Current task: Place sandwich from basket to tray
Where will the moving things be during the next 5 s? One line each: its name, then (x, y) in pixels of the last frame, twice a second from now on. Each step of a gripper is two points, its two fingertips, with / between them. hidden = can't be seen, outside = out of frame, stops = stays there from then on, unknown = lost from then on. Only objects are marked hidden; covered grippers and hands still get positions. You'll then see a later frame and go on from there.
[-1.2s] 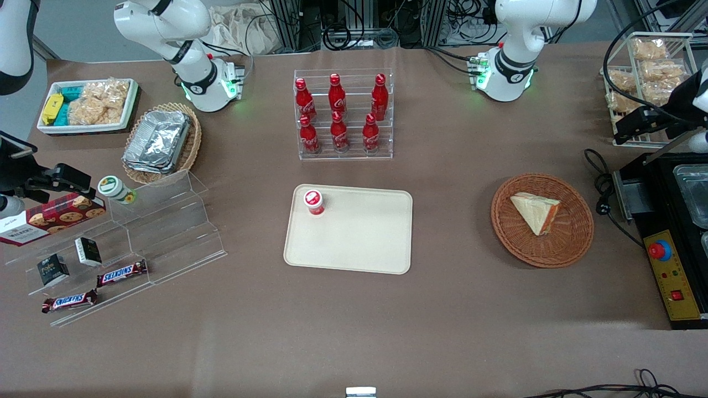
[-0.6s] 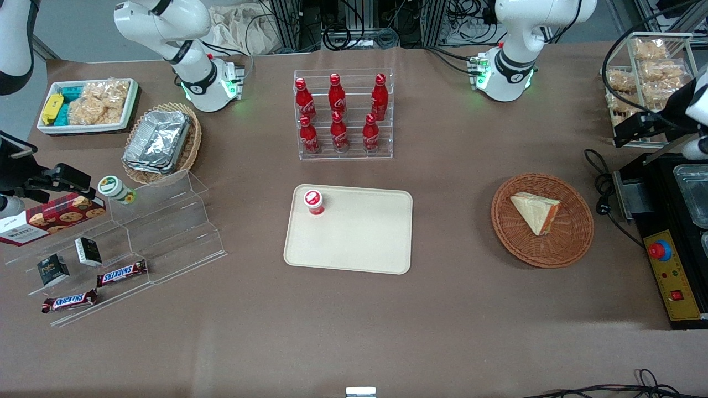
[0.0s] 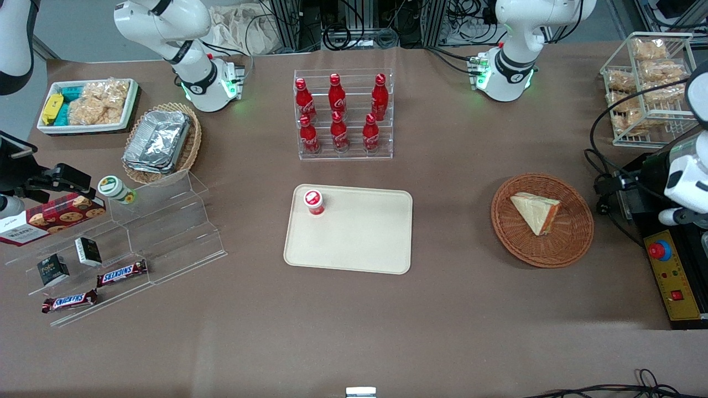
wrapped triangular sandwich: (537, 211) (537, 211) (537, 211) (544, 206) (554, 200) (564, 194) (521, 160) hidden hidden hidden hidden
gripper: (599, 195)/(633, 186) (559, 216)/(588, 207) (533, 225)/(559, 215) (529, 222)/(553, 213) (539, 222)/(548, 219) (567, 198)/(575, 197) (498, 156)/(505, 154) (423, 189)/(429, 188) (399, 230)/(404, 229) (386, 239)/(400, 237) (384, 237)/(417, 228)

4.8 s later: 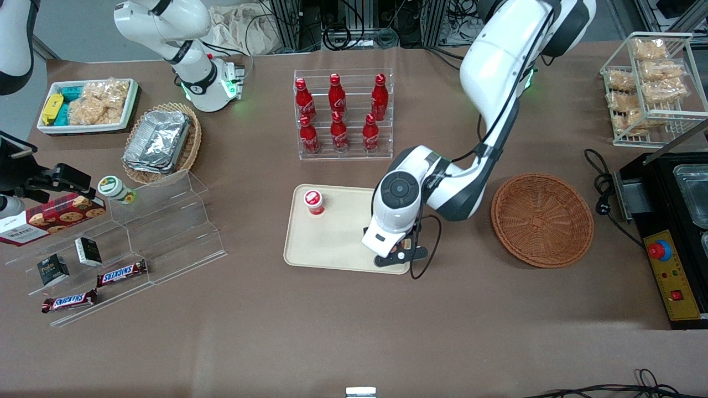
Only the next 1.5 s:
gripper: (377, 244)/(405, 238) (438, 225)/(474, 209) (529, 204)/(567, 188) (605, 168)/(648, 162)

